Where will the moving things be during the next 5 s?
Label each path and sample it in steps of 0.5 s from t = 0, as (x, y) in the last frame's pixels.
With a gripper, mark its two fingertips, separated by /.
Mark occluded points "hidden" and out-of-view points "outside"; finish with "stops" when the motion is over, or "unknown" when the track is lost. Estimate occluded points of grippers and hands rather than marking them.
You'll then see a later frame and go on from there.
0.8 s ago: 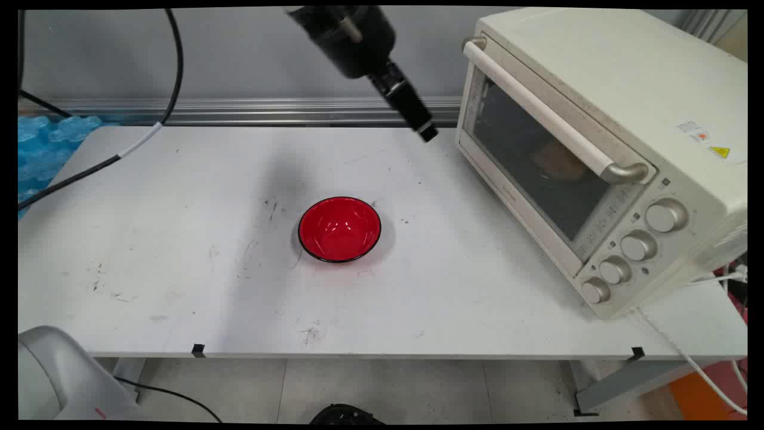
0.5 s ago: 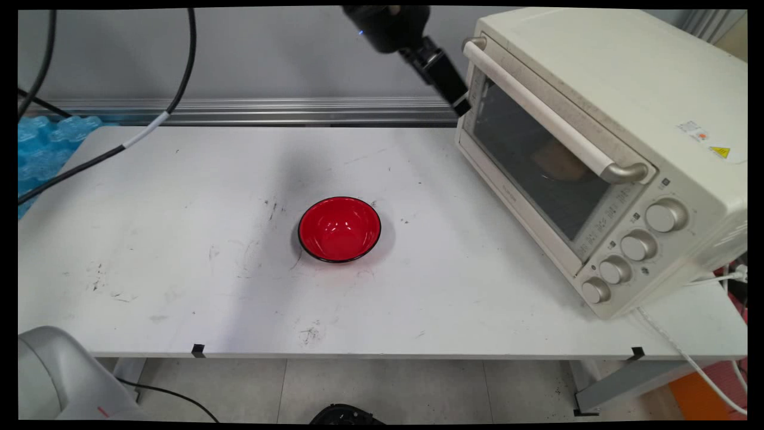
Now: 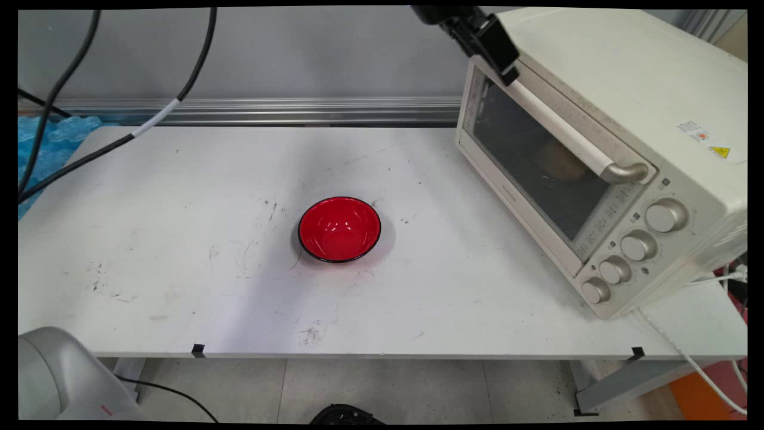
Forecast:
toaster oven door with handle: (538, 150) (538, 150) (538, 150) (538, 150) (537, 151) (532, 153) (526, 156) (516, 162) (506, 170) (496, 179) (488, 187)
black robot gripper: (511, 81)/(506, 79) (542, 72)/(536, 70) (549, 76)/(544, 76) (550, 84)/(545, 87) (543, 100)/(538, 102) (536, 110)/(530, 112) (527, 121)/(521, 123) (513, 136)/(508, 139) (494, 153)/(490, 155) (476, 169)/(471, 172) (459, 182)/(454, 184)

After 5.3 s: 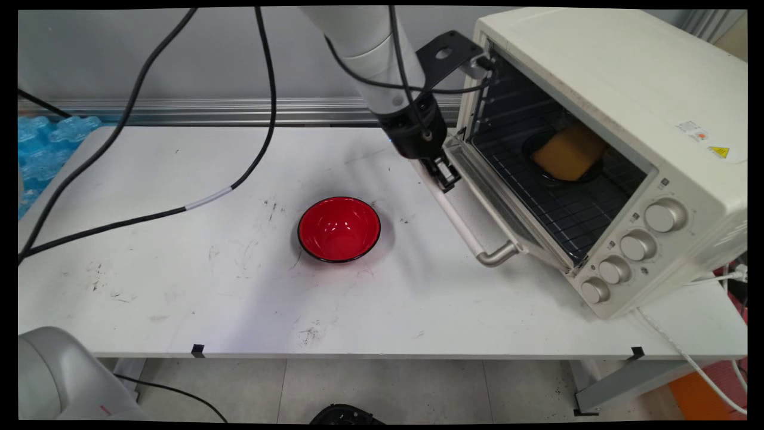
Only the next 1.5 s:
toaster oven door with handle: (482, 192) (475, 201) (471, 208) (467, 214)
black robot gripper: (450, 189)/(444, 191) (436, 200)/(430, 202) (423, 210)/(417, 212) (412, 218)/(406, 221)

